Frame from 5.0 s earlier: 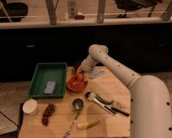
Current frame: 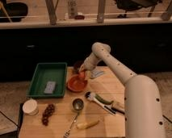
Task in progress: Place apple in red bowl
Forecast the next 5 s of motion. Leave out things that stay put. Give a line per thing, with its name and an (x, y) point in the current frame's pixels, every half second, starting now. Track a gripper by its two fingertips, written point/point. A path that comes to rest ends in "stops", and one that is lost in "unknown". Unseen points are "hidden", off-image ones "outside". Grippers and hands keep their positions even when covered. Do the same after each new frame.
red apple: (82, 75) (82, 75) (82, 75) (82, 75) (79, 77) (78, 78) (78, 78) (78, 78) (77, 78) (76, 81) (74, 84)
robot's right gripper: (80, 75)/(79, 73) (80, 75)/(79, 73) (81, 75)/(79, 72) (80, 74)/(79, 74) (77, 76)/(77, 75) (76, 77)/(75, 76) (76, 77)/(75, 76) (79, 80)/(73, 74) (82, 82)/(71, 71) stops

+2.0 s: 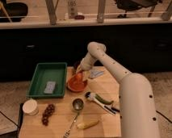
red apple: (79, 77) (78, 78) (78, 78) (78, 78) (77, 78) (76, 81) (74, 84) stops
robot's right gripper: (77, 76)/(77, 75) (76, 77)/(75, 76) (76, 77)/(75, 76) (79, 80)/(73, 74) (82, 82)/(71, 71) (82, 83)/(71, 71) (82, 83)/(72, 71) (82, 83)/(72, 72) (83, 83)/(72, 71) stops

